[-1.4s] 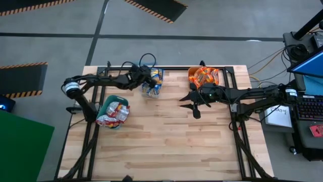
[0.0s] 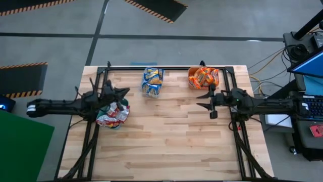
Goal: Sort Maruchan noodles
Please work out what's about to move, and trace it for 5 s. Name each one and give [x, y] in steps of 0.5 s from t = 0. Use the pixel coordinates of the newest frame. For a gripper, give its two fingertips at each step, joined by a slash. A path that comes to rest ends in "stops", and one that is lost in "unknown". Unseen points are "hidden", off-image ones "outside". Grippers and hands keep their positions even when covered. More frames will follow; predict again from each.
robot's left gripper: [130, 88]/[130, 88] [127, 90]/[127, 90] [126, 98]/[126, 98] [128, 106]/[128, 106] stops
robot's right gripper: [196, 103]/[196, 98] [204, 103]/[203, 99] [206, 103]/[206, 99] [205, 104]/[205, 100] [203, 101]/[204, 98] stops

